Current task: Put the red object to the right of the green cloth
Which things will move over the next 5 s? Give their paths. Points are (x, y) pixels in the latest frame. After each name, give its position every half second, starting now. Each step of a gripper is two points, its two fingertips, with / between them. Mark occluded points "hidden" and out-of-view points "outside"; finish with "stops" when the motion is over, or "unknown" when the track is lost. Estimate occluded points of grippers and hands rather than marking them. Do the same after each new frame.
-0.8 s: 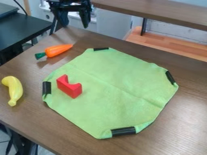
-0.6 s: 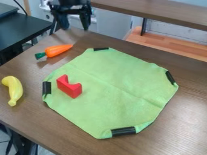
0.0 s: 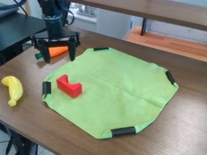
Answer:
red arch block: (69, 87) (69, 87) (69, 87) (71, 86) (77, 84) (102, 74) (133, 90) (165, 106) (189, 119) (190, 121) (191, 122)
black robot gripper: (48, 63)/(72, 61) (44, 81)/(68, 76) (52, 87)/(75, 79) (56, 92)/(76, 84) (69, 89)/(78, 84) (93, 79)/(103, 74) (124, 93)/(135, 90) (155, 108)/(167, 106) (179, 119)/(192, 118) (173, 122)/(195, 120) (170, 123)/(197, 121)

